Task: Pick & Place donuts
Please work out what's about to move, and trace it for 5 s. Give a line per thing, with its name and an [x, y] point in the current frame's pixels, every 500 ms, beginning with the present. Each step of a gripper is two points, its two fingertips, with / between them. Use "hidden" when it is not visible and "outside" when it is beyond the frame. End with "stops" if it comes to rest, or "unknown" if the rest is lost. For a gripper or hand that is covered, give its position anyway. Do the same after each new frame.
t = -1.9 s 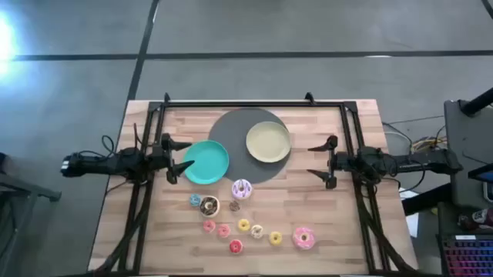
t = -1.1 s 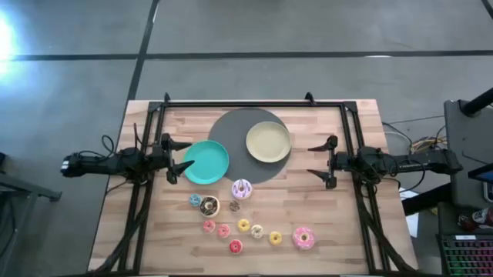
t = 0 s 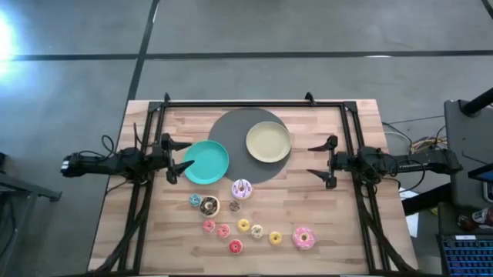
robot's left gripper: [193, 146]/[195, 161] [193, 147]/[194, 159] [195, 152]/[195, 162] [194, 149]/[196, 160] [196, 150]/[196, 164] [212, 167]/[210, 184] [214, 193]/[215, 208] [214, 200]/[215, 214] [210, 206]/[212, 220] stops
robot's right gripper: [306, 170]/[307, 150] [312, 165]/[309, 149] [318, 166]/[312, 149] [307, 171]/[304, 156] [300, 172]/[297, 155] [292, 190]/[291, 172] [293, 212]/[293, 197] [292, 223]/[292, 209] [291, 220]/[291, 206] stops

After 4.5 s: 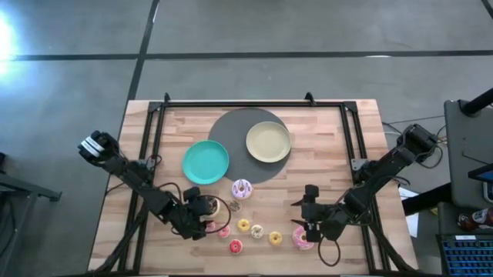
large chocolate donut: [210, 206] [210, 206] [210, 206] [212, 206] [214, 207] [216, 207] [216, 207] [216, 207] [216, 207] [216, 205] [213, 190]
robot's left gripper: [210, 207]/[213, 220] [211, 206]/[214, 218] [211, 206]/[213, 216] [212, 207]/[213, 215] [217, 206]/[218, 215] [216, 207]/[217, 217] [216, 208]/[218, 221] [216, 208]/[218, 219] [217, 210]/[217, 216] [219, 209]/[219, 214] [214, 193]/[214, 198]

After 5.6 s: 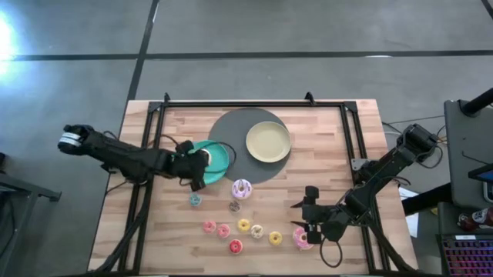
robot's left gripper: [203, 160]/[205, 165] [203, 151]/[206, 155] [203, 148]/[207, 154] [204, 147]/[209, 154] [213, 142]/[217, 150] [218, 168]/[220, 177] [206, 192]/[208, 201] stops
robot's right gripper: [291, 221]/[291, 208] [290, 220]/[290, 207] [290, 220]/[290, 207] [290, 220]/[290, 207] [290, 220]/[290, 207] [288, 222]/[288, 209] [283, 229]/[282, 216] [278, 244]/[275, 231] [276, 246]/[274, 233] [276, 248]/[273, 231] [274, 251]/[270, 232]

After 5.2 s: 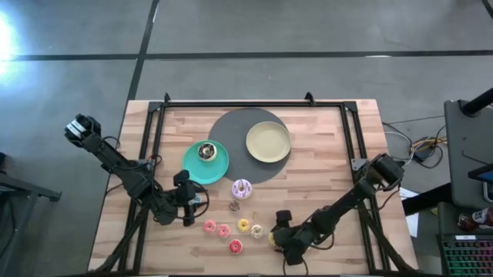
small yellow donut: [275, 239] [274, 239] [274, 238] [273, 220] [270, 163] [273, 136] hidden hidden hidden [277, 131] [277, 131]
robot's right gripper: [275, 249]/[271, 231] [274, 245]/[272, 231] [274, 243]/[272, 231] [273, 225]/[272, 212] [269, 169]/[270, 158] [270, 141]/[272, 131] [269, 138]/[273, 130] [274, 134]/[279, 127] [273, 135]/[279, 126] [270, 134]/[277, 124] [273, 151]/[276, 137]

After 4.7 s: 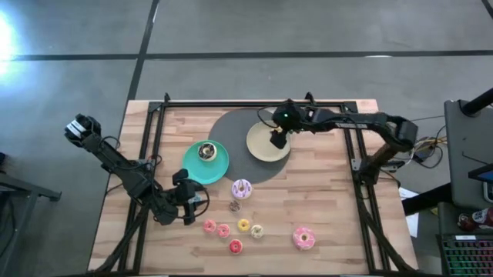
robot's left gripper: [206, 190]/[208, 199] [204, 191]/[206, 200] [199, 196]/[202, 205] [198, 196]/[201, 204] [196, 198]/[199, 207] [195, 199]/[197, 207] [195, 199]/[197, 207] [195, 199]/[197, 208] [195, 198]/[197, 207] [193, 194]/[196, 206] [193, 192]/[197, 206]
robot's right gripper: [270, 134]/[276, 122] [276, 172]/[277, 157] [282, 202]/[280, 187] [282, 208]/[280, 192] stops

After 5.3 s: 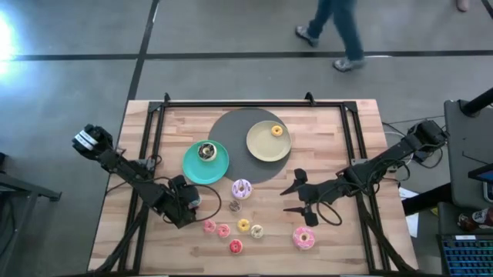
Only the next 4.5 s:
small blue donut: [195, 201] [195, 201] [195, 201] [195, 201] [195, 201] [195, 201] [198, 203] [207, 197] [230, 164] [251, 142]
robot's left gripper: [193, 192]/[198, 206] [194, 192]/[198, 206] [194, 193]/[198, 206] [195, 194]/[198, 205] [195, 194]/[198, 205] [195, 195]/[198, 205] [195, 196]/[198, 205] [206, 196]/[208, 205] [234, 156]/[236, 166] [253, 134]/[255, 143]

